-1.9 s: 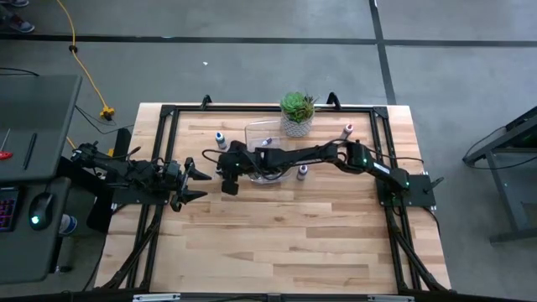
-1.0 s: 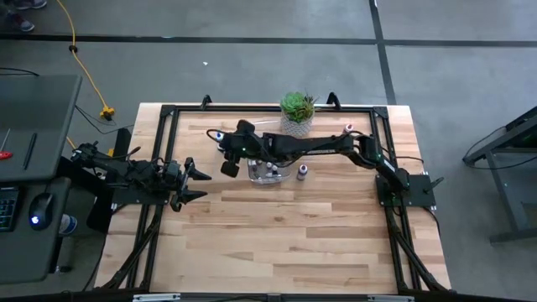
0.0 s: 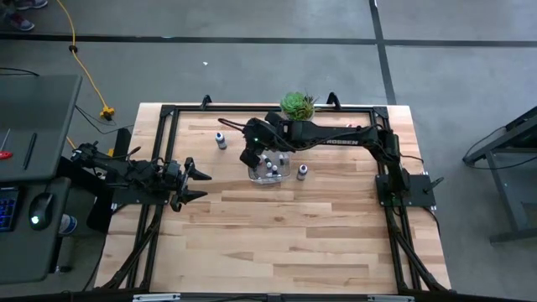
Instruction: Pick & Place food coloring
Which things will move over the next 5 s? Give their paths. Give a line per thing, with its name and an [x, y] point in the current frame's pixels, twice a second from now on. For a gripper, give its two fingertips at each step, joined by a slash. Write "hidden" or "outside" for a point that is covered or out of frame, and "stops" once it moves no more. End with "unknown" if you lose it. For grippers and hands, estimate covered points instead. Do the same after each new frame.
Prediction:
robot's right gripper: [247, 140]/[251, 135] [256, 143]/[259, 138] [260, 137]/[264, 133] [255, 134]/[259, 130] [250, 139]/[254, 135] [251, 140]/[255, 136] [253, 139]/[258, 133] [252, 134]/[258, 128] [248, 127]/[251, 118] [231, 131]/[233, 122] [226, 134]/[228, 126]

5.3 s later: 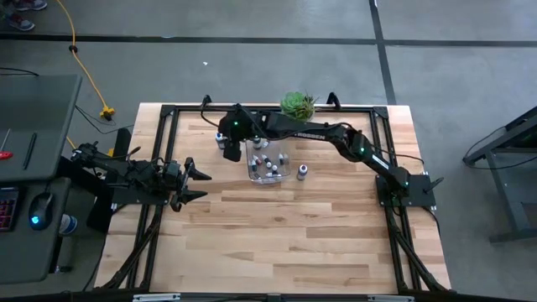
blue food coloring bottle: [221, 141] [221, 141] [221, 141] hidden hidden hidden hidden [218, 130] [216, 117] hidden hidden
robot's right gripper: [220, 140]/[222, 131] [219, 141]/[225, 128] [216, 144]/[221, 130] [216, 147]/[221, 133] [214, 145]/[219, 131] [215, 143]/[218, 134] [215, 140]/[218, 134] [216, 137]/[218, 132] [209, 118]/[212, 113] [215, 101]/[218, 95] [256, 113]/[260, 106]

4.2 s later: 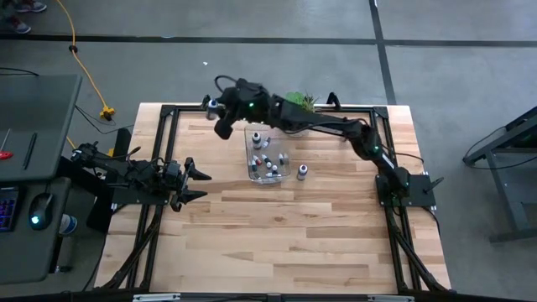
blue food coloring bottle: [214, 108] hidden hidden hidden [274, 133] [271, 140] hidden hidden hidden hidden hidden
robot's right gripper: [209, 108]/[212, 103] [228, 105]/[231, 98] [265, 120]/[269, 114] [271, 125]/[275, 119] [269, 138]/[271, 132] [272, 138]/[276, 133] [262, 141]/[266, 137] [261, 143]/[265, 139] [256, 147]/[261, 143] stops

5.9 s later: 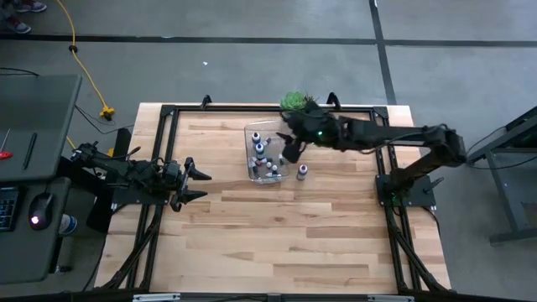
purple food coloring bottle: [302, 172] [302, 172] [302, 172] [302, 172] [302, 172] [302, 172] hidden hidden hidden [283, 143] [279, 135]
robot's right gripper: [275, 133]/[281, 121] [306, 154]/[308, 141] [309, 170]/[308, 158] [306, 173]/[308, 162] [299, 175]/[301, 165] [300, 175]/[301, 165] [300, 172]/[301, 166] [300, 165]/[301, 159] [296, 145]/[298, 139] [278, 144]/[279, 138] [273, 137]/[276, 131]

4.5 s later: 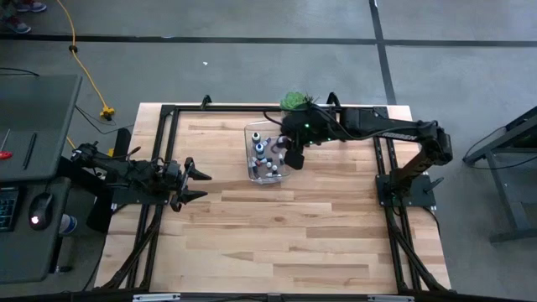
robot's right gripper: [278, 144]/[279, 138] [273, 137]/[276, 131] [271, 126]/[275, 123] [269, 133]/[274, 129] [269, 137]/[273, 134] [270, 138]/[275, 134] [270, 137]/[275, 133] [263, 127]/[268, 121] [292, 133]/[298, 126] [314, 160]/[320, 157] [338, 152]/[346, 150]

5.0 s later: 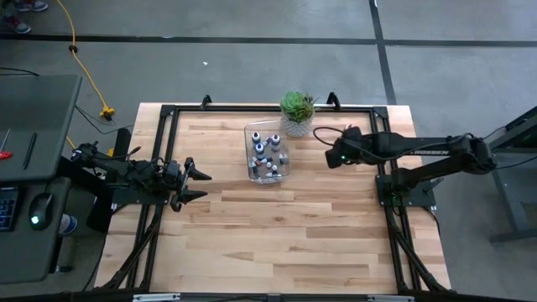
robot's right gripper: [338, 152]/[346, 150] [338, 142]/[346, 139] [335, 138]/[348, 133] [342, 140]/[355, 136] [345, 139]/[359, 137] [340, 137]/[353, 137] [340, 133]/[353, 133] [342, 128]/[355, 129] [342, 125]/[354, 127] stops

